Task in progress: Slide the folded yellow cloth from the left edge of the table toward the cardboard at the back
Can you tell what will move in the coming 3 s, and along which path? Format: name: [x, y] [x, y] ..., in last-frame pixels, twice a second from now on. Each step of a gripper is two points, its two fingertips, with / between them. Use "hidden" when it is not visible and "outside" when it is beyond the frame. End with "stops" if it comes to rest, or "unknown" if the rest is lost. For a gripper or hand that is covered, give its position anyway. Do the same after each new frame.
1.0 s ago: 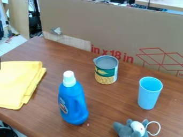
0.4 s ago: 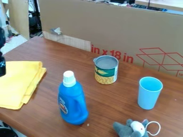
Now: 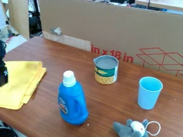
folded yellow cloth: [13, 84] [24, 76] [37, 67] [50, 57] stops
black robot gripper: [0, 79]/[2, 85] [9, 74]/[17, 80] [22, 65]/[32, 72] [36, 53]/[45, 59] [34, 46]/[43, 51] [30, 42]/[41, 48] [33, 40]/[45, 47]

